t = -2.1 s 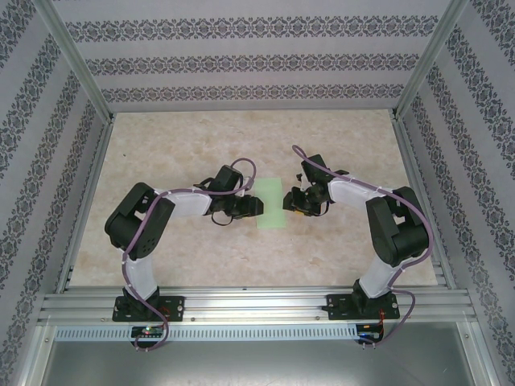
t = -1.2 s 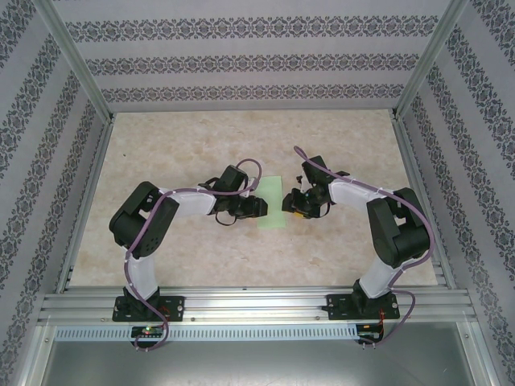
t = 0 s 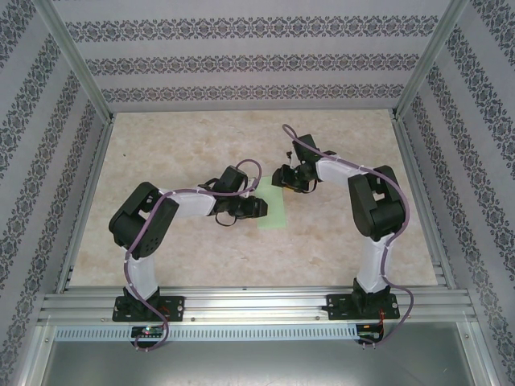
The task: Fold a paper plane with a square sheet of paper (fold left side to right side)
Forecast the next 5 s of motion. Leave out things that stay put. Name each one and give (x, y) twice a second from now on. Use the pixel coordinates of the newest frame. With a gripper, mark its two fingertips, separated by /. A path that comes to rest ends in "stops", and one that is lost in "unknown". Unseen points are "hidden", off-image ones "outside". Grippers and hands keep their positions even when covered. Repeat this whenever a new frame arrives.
robot's left gripper: (258, 215)/(266, 213) (258, 215)/(266, 213) (258, 215)/(266, 213) (258, 215)/(266, 213) (256, 214)/(265, 213) (260, 215)/(271, 219) (268, 217)/(282, 226) (267, 217)/(284, 230) (269, 217)/(279, 226) (271, 219)/(273, 221) (273, 219)/(273, 219)
robot's right gripper: (274, 184)/(284, 188) (271, 182)/(280, 185) (271, 185)/(278, 188) (272, 196)/(279, 199) (274, 201)/(278, 203) (275, 199)/(277, 200) (275, 199)/(277, 201) (275, 200)/(277, 201) (275, 200)/(277, 202) (275, 201)/(277, 203) (277, 192)/(283, 196)

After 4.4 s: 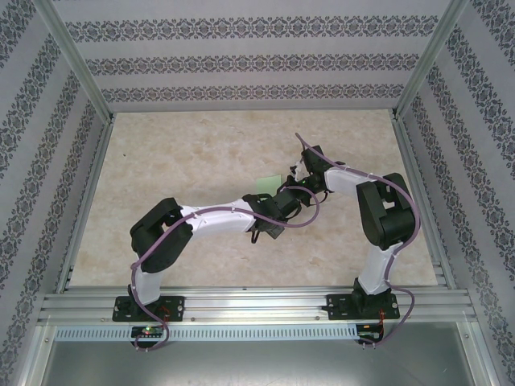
robot's left gripper: (271, 219)/(274, 222) (272, 219)/(273, 219) (269, 217)/(269, 218) (263, 212)/(264, 212) (259, 211)/(260, 212) stops
robot's right gripper: (275, 201)/(277, 202) (275, 196)/(280, 200) (292, 195)/(295, 198) (278, 215)/(279, 216) (278, 224)/(279, 224) (278, 224)/(280, 224) (278, 224)/(280, 224) (278, 224)/(280, 224) (278, 224)/(280, 224) (278, 224)/(280, 224) (278, 217)/(281, 219)

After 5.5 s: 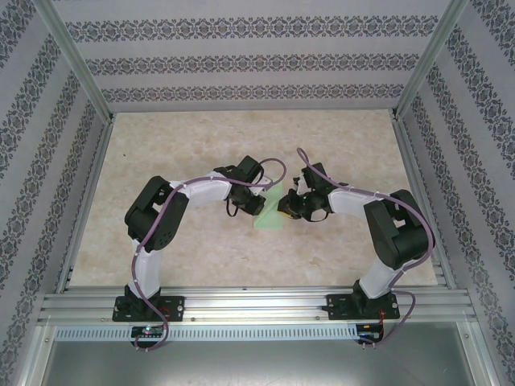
robot's right gripper: (277, 211)/(279, 212) (279, 218)/(281, 219) (279, 218)/(281, 219) (279, 218)/(281, 219) (279, 218)/(281, 219) (279, 217)/(281, 218) (272, 201)/(273, 202) (268, 203)/(270, 204) (271, 207)/(273, 208) stops

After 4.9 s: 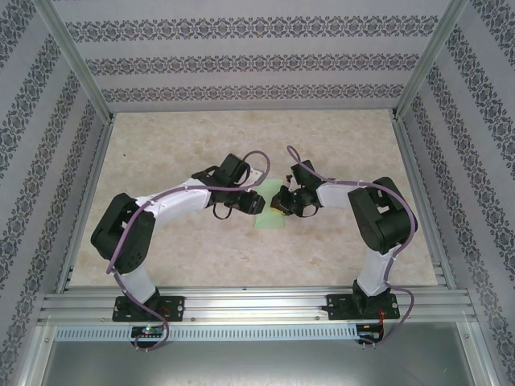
robot's left gripper: (255, 205)/(262, 207) (261, 216)/(267, 217) (263, 220)/(269, 222) (260, 223)/(266, 224) (259, 225)/(265, 227) (258, 228)/(263, 230) (252, 228)/(258, 230) (260, 221)/(266, 222) (256, 227)/(262, 228) stops
robot's right gripper: (271, 208)/(273, 209) (271, 208)/(273, 209) (271, 208)/(273, 209) (271, 208)/(273, 209) (271, 208)/(273, 209) (271, 208)/(273, 209) (271, 208)/(273, 209) (271, 208)/(273, 209) (272, 207)/(274, 208) (265, 216)/(266, 217) (263, 219)/(264, 220)

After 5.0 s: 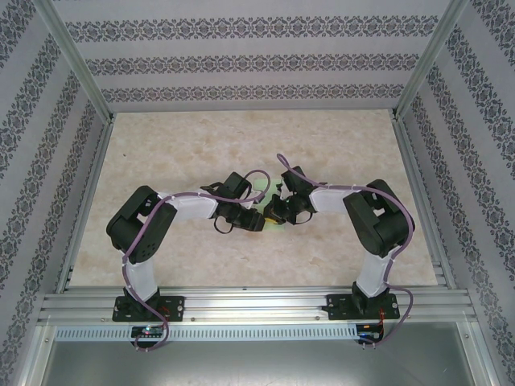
robot's left gripper: (256, 227)/(262, 228) (256, 227)/(262, 228) (257, 227)/(262, 229) (256, 228)/(262, 229) (256, 228)/(263, 229) (249, 232)/(257, 234) (250, 203)/(263, 204) (264, 201)/(273, 202) (266, 203)/(267, 203) (263, 201)/(264, 201) (251, 198)/(261, 198)
robot's right gripper: (263, 219)/(264, 220) (265, 216)/(267, 217) (271, 211)/(272, 212) (277, 205)/(278, 206) (280, 202)/(282, 203) (282, 199)/(285, 200) (297, 183)/(309, 188) (296, 193)/(310, 199) (286, 194)/(298, 201) (274, 198)/(284, 205) (272, 195)/(274, 196)

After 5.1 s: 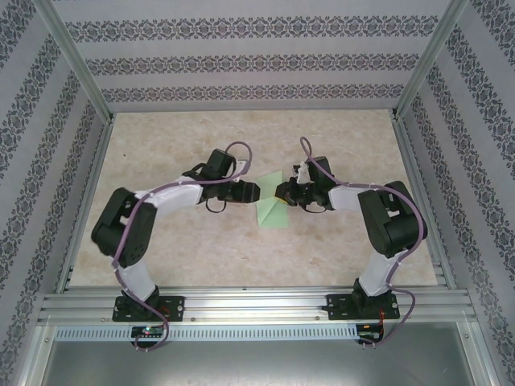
light green paper: (272, 199) (275, 151) (266, 133) (265, 132) (258, 157) (252, 183) (245, 208) (250, 206) (255, 204) stops
robot's left gripper: (246, 196)/(258, 196) (231, 172)/(251, 170) (253, 159)/(261, 154) (258, 153)/(259, 152) (258, 162)/(258, 162) (243, 188)/(244, 188) (238, 206)/(241, 207) (259, 211)/(273, 217) (226, 196)/(243, 193) (234, 200)/(249, 194) (236, 207)/(250, 201)
robot's right gripper: (273, 195)/(274, 196) (281, 153)/(282, 153) (274, 129)/(274, 130) (272, 129)/(272, 130) (287, 129)/(290, 133) (320, 147)/(343, 158) (336, 163)/(362, 177) (324, 175)/(347, 189) (268, 189)/(284, 197) (253, 178)/(267, 183) (254, 182)/(268, 186)

